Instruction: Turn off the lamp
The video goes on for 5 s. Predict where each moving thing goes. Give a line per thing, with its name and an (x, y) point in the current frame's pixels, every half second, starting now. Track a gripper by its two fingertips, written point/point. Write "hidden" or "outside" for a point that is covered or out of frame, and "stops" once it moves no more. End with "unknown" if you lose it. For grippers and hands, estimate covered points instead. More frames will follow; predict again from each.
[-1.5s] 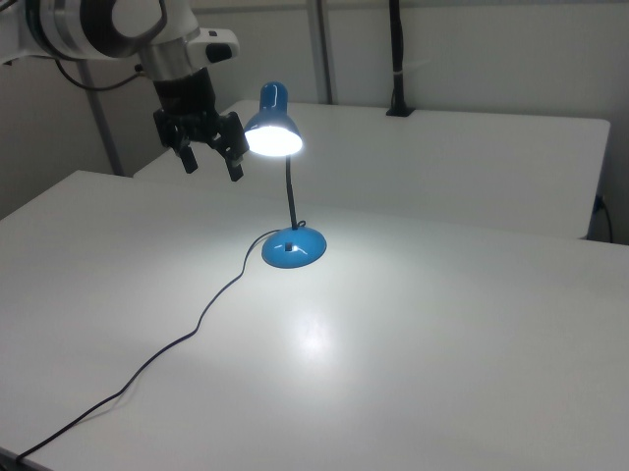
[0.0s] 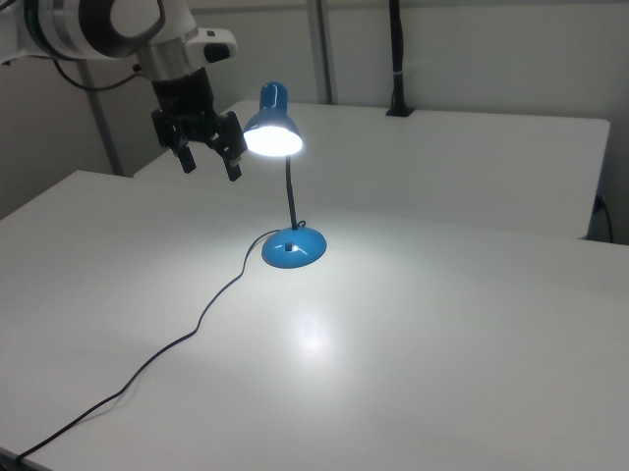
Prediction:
gripper: (235, 177)/(194, 171) (235, 177)/(194, 171) (236, 182)/(197, 179) (229, 202)/(226, 202) (249, 216)/(249, 216) (263, 227)/(262, 227) (271, 238)/(271, 239) (283, 249)/(283, 249) (292, 248)/(291, 248) stops

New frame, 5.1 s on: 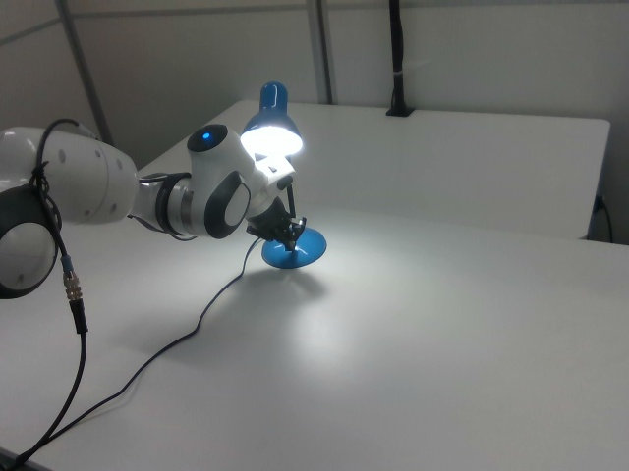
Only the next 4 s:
gripper: (294, 247)/(293, 247) (293, 248)/(293, 248) (291, 250)/(291, 250) (290, 247)/(290, 247) (275, 259)/(275, 259) (247, 251)/(223, 251) (222, 205)/(178, 205) (205, 190)/(160, 185) unknown

